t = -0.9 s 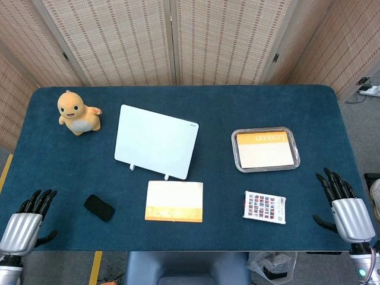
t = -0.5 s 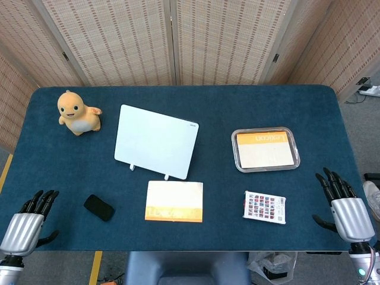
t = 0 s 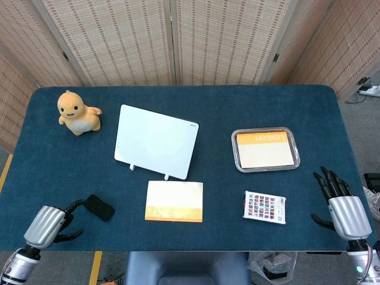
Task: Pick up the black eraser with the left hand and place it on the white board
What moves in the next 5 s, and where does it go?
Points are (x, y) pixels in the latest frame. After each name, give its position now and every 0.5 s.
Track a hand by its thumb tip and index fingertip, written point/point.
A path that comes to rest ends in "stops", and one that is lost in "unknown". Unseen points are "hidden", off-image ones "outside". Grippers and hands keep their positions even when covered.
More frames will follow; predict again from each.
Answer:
black eraser: (99, 208) (99, 208) (99, 208) (99, 206) (98, 204) (98, 197) (111, 179) (131, 165) (141, 160) (147, 159) (151, 161)
left robot hand: (83, 230)/(85, 202) (104, 227)/(111, 205) (102, 222)/(110, 202) (100, 217)/(108, 198) (98, 215)/(106, 195) (99, 208)/(105, 189) (113, 191)/(116, 172) (133, 176)/(134, 158) (144, 172)/(144, 153) (150, 171)/(150, 152) (155, 171)/(156, 152)
right robot hand: (311, 214)/(313, 173) (311, 214)/(314, 172) (310, 214)/(311, 173) (309, 214)/(309, 173) (308, 214)/(308, 173) (308, 215)/(308, 174) (310, 215)/(312, 173) (317, 213)/(324, 170) (323, 212)/(333, 169) (326, 211)/(337, 167) (328, 210)/(340, 166)

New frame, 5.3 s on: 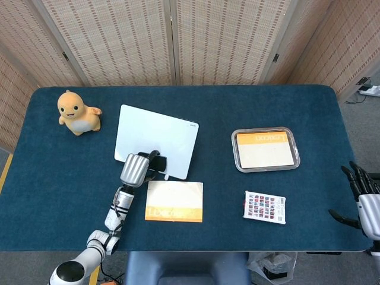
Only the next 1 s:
left robot hand: (156, 172)/(159, 152) (157, 173)/(160, 151) (136, 179)/(138, 155)

